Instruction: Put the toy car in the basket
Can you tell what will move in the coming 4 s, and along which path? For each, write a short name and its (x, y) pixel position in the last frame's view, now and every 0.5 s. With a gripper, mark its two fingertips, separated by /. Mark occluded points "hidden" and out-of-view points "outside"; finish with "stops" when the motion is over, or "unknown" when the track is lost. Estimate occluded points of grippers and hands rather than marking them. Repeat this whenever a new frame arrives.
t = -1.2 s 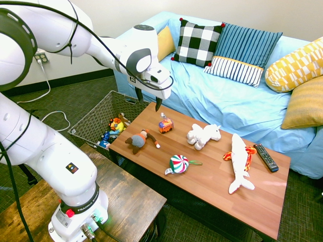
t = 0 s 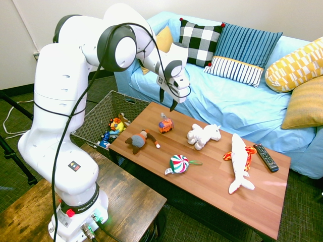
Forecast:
orange and blue toy car: (166, 126) (166, 126) (166, 126) (165, 126) (165, 126) (162, 118) (157, 107) hidden hidden
robot gripper: (161, 103)/(171, 111) (161, 112)/(170, 122) (162, 117)/(170, 127) (161, 119)/(169, 127) (162, 120)/(168, 127) (159, 112)/(164, 119) (147, 103)/(153, 110) (131, 105)/(139, 110) (115, 106)/(124, 110)

